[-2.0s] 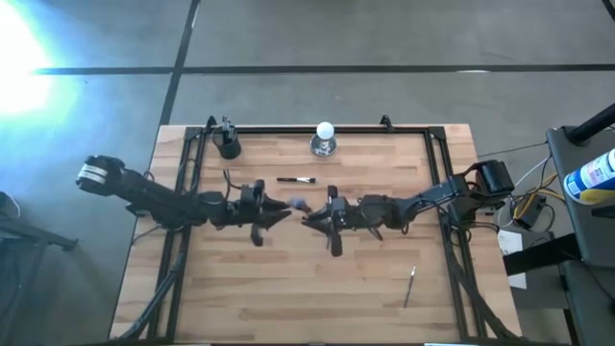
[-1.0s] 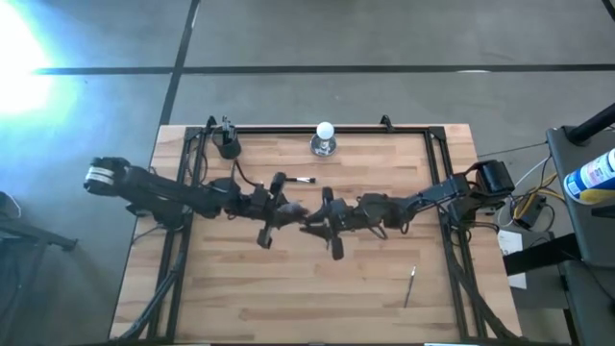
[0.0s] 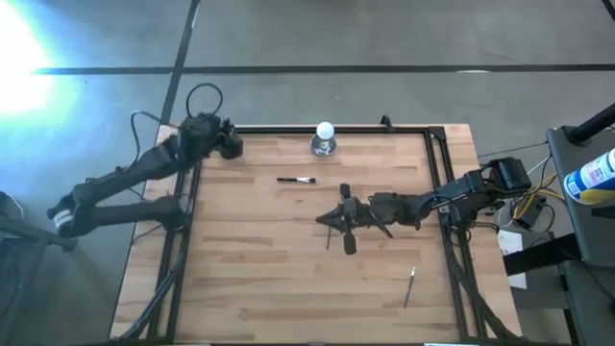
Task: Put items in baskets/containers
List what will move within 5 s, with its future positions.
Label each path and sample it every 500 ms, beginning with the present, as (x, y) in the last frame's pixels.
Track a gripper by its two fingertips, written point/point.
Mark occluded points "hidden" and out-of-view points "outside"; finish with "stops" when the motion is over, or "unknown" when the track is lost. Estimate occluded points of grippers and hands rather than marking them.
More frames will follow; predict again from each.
thin dark brush: (330, 231) (330, 231) (330, 231) (330, 231) (330, 231) (330, 231) (330, 231) (319, 224) (309, 219) (298, 220) (290, 220)
robot's left gripper: (230, 123)/(231, 124) (222, 122)/(223, 123) (220, 130)/(225, 132) (230, 130)/(236, 134) (277, 184)/(277, 184) (284, 196)/(284, 196) (285, 199)/(285, 199) (285, 202)/(285, 203) (290, 212)/(291, 215) (297, 212)/(298, 219) (299, 210)/(300, 216)
robot's right gripper: (316, 218)/(316, 218) (317, 217)/(317, 217) (317, 218)/(317, 218) (317, 217)/(317, 217) (324, 209)/(324, 209) (336, 213)/(335, 208) (333, 217)/(329, 211) (332, 217)/(331, 215) (329, 213)/(329, 213) (319, 210)/(319, 210) (311, 207)/(311, 207)

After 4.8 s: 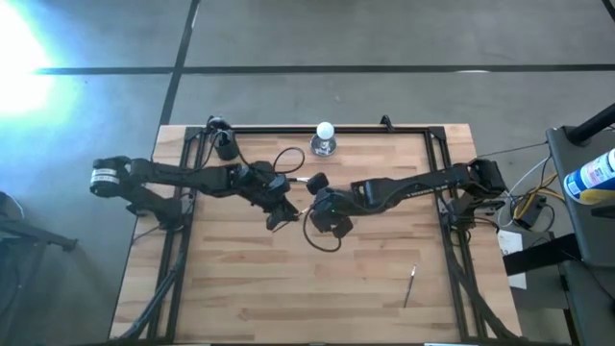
thin dark brush: (291, 220) (289, 221) (283, 205) hidden (220, 117) (224, 122) hidden (224, 134) stops
robot's left gripper: (297, 212)/(298, 218) (303, 214)/(304, 217) (302, 202)/(302, 203) (269, 150)/(269, 150) (221, 109)/(222, 109) (227, 112)/(228, 112) (224, 114)/(230, 116) (246, 136)/(247, 137) (275, 180)/(275, 180) (288, 186)/(288, 186) (289, 188)/(289, 188)
robot's right gripper: (313, 208)/(313, 208) (310, 207)/(310, 207) (315, 211)/(314, 208) (324, 207)/(324, 206) (325, 207)/(325, 207) (325, 207)/(325, 207) (325, 208)/(325, 208) (349, 224)/(349, 223) (386, 259)/(386, 258) (411, 268)/(415, 267) (412, 268)/(417, 267)

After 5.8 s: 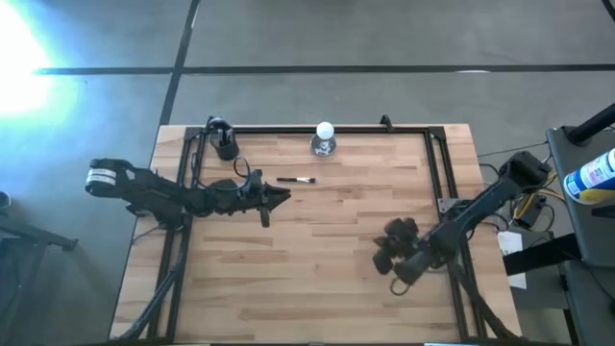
thin silver-tipped brush: hidden (343, 218) (325, 202) (319, 204) (305, 187) hidden hidden hidden hidden (227, 136) (227, 136)
robot's left gripper: (290, 191)/(291, 194) (293, 193)/(293, 199) (312, 194)/(312, 201) (320, 195)/(320, 202) (318, 189)/(318, 190) (263, 133)/(264, 133) (227, 113)/(228, 113) (225, 123)/(226, 123) (230, 123)/(236, 125) (264, 158)/(268, 163) (267, 172)/(270, 178)
robot's right gripper: (376, 241)/(376, 241) (339, 208)/(339, 208) (325, 191)/(325, 191) (318, 191)/(318, 191) (318, 193)/(318, 192) (324, 195)/(323, 192) (323, 194)/(323, 194) (323, 194)/(323, 194) (328, 190)/(328, 189) (323, 186)/(325, 180) (314, 183)/(317, 173)

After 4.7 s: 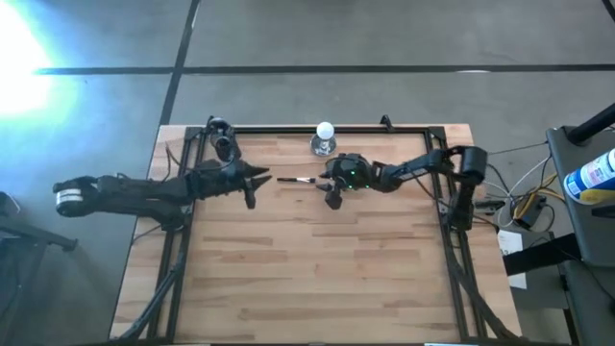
flat black and silver brush: (296, 180) (295, 180) (297, 187) (294, 200) (291, 206) (287, 203) hidden (212, 119) (219, 119) (223, 130) (223, 132)
robot's left gripper: (269, 169)/(271, 174) (268, 174)/(270, 179) (273, 188)/(274, 191) (286, 192)/(287, 195) (303, 198)/(303, 203) (298, 183)/(298, 184) (250, 139)/(251, 140) (215, 112)/(217, 113) (222, 113)/(223, 114) (221, 116)/(227, 117) (229, 120)/(230, 120)
robot's right gripper: (317, 186)/(320, 177) (310, 184)/(312, 176) (314, 185)/(314, 185) (312, 191)/(312, 191) (309, 195)/(309, 194) (312, 192)/(311, 189) (325, 192)/(325, 189) (325, 192)/(325, 192) (324, 193)/(324, 193) (324, 196)/(324, 196) (326, 198)/(326, 198)

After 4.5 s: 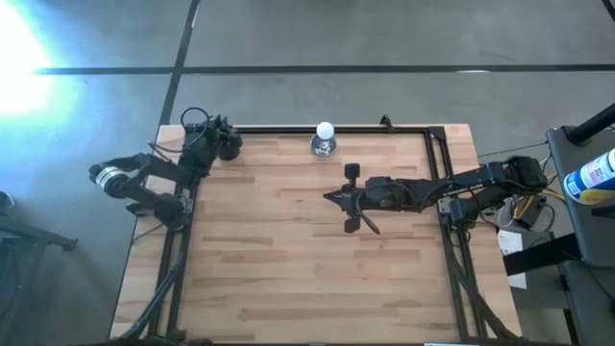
robot's left gripper: (221, 116)/(227, 117) (229, 120)/(230, 120) (264, 171)/(264, 171) (260, 189)/(260, 189) (248, 198)/(248, 198) (243, 201)/(243, 201) (244, 197)/(244, 197) (243, 194)/(243, 194) stops
robot's right gripper: (324, 196)/(324, 196) (326, 198)/(326, 198) (344, 206)/(344, 206) (381, 202)/(381, 202) (390, 197)/(390, 197) (389, 194)/(389, 194) (386, 196)/(386, 196) (389, 192)/(389, 192) stops

